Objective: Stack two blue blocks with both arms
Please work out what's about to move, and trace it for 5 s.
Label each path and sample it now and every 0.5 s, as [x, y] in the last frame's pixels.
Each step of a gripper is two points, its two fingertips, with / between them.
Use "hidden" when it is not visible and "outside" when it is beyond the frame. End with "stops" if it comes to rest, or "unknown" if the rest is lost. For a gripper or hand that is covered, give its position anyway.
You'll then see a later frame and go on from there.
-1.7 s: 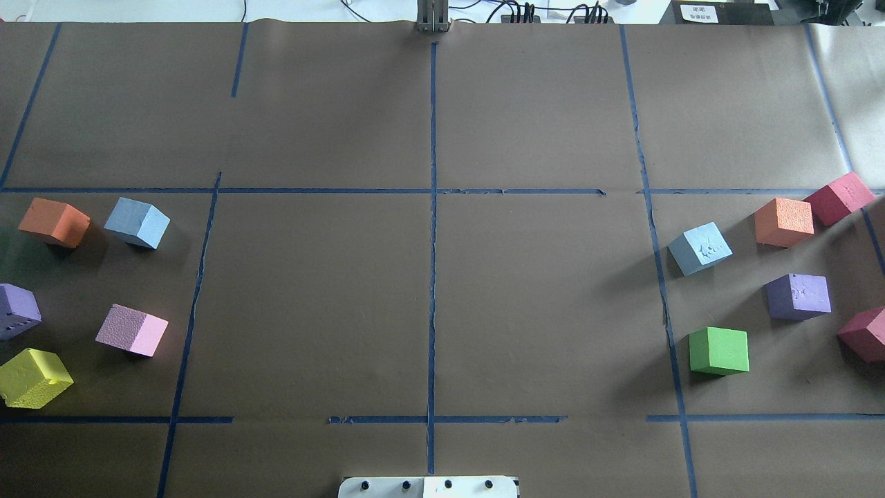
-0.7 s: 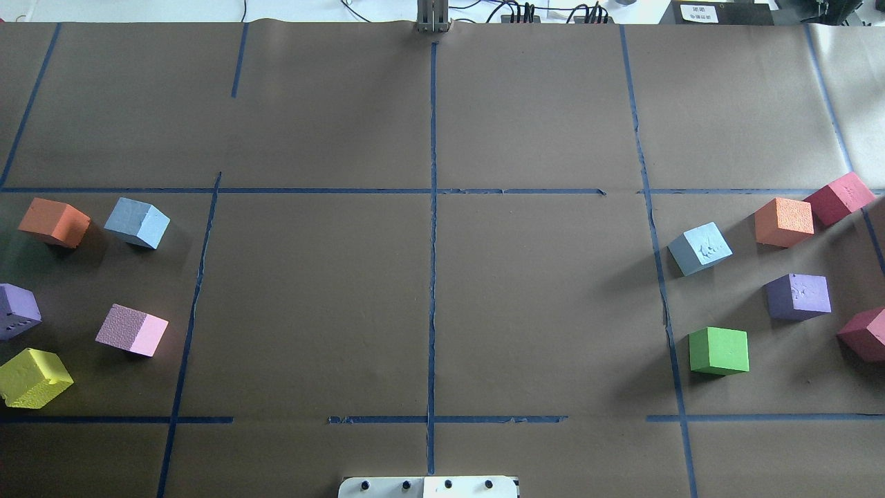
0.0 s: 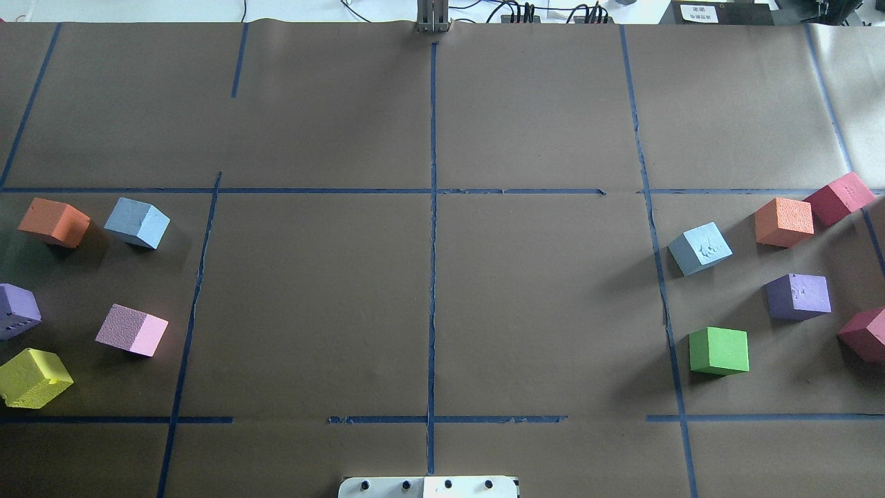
light blue block: [700, 249] [700, 249] [700, 249] [700, 249] [700, 249] [699, 250] [698, 252] [668, 234] [633, 213] [514, 223] [438, 244]
robot's right gripper: outside outside [787, 171]/[839, 163] [712, 218]/[762, 205] [694, 244]/[742, 229] [678, 255]/[724, 240] [670, 258]/[713, 244] [675, 245]/[704, 237] [614, 215]/[645, 208] [492, 224]/[525, 222] [422, 243]/[454, 246]

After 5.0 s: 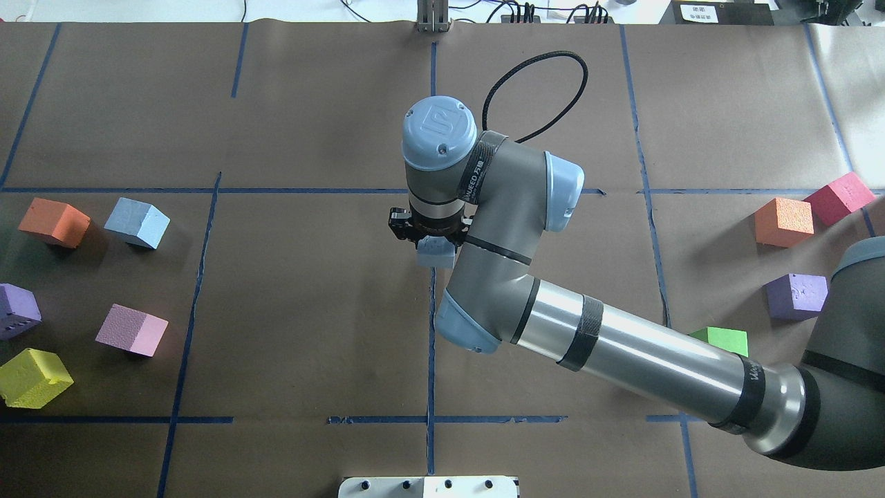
robot's left gripper: outside outside outside outside outside outside [73, 191]/[124, 206] [106, 195]/[154, 209] [103, 201]/[150, 214] [104, 205]/[150, 218] [113, 217]/[158, 230]
robot's right gripper: [422, 244]/[453, 247] [412, 247]/[443, 250] [410, 247]/[442, 251] [405, 247]/[455, 250] [404, 228]/[455, 232] [436, 192]/[491, 199] [530, 166]/[590, 169] [625, 146]/[688, 144] [657, 137]/[719, 133] [661, 133]/[724, 130] [668, 127]/[731, 124]

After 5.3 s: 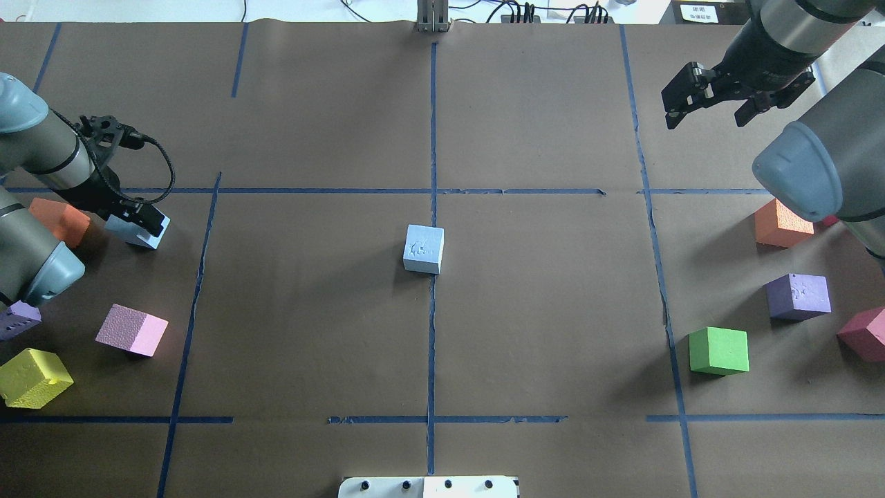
light blue block: [137, 223] [140, 222] [164, 210] [236, 195] [332, 209] [406, 218] [418, 230] stops
robot's left gripper: [115, 219]/[158, 232] [126, 222]/[158, 229] [136, 208]/[168, 215] [224, 196]/[260, 199] [325, 215]/[363, 217] [387, 216]/[424, 220] [400, 231]/[435, 235] stops
robot's right gripper: [670, 124]/[734, 121] [674, 120]/[739, 118] [689, 123]/[753, 119] [787, 129]/[847, 118] outside outside outside stops

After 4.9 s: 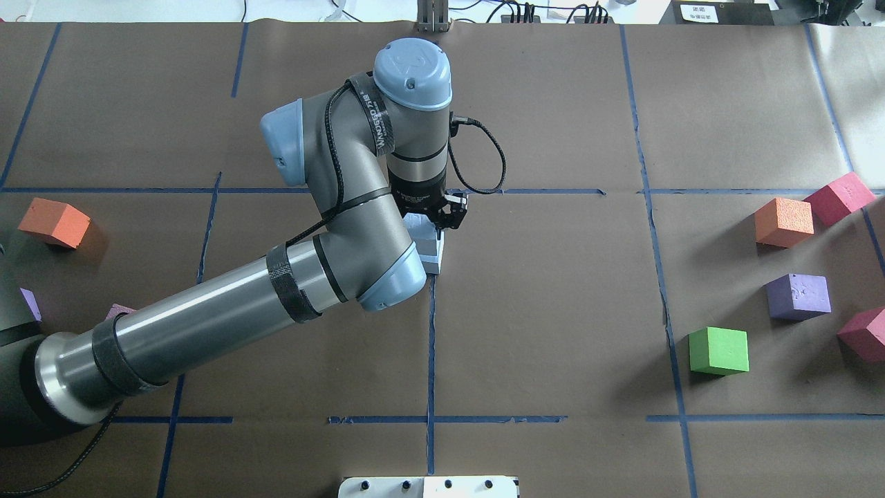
robot's left gripper: [403, 231]/[437, 235] [402, 230]/[440, 234] [398, 227]/[448, 233] [395, 218]/[449, 224] [350, 204]/[409, 210] [193, 182]/[254, 195] outside/[40, 167] outside outside outside outside

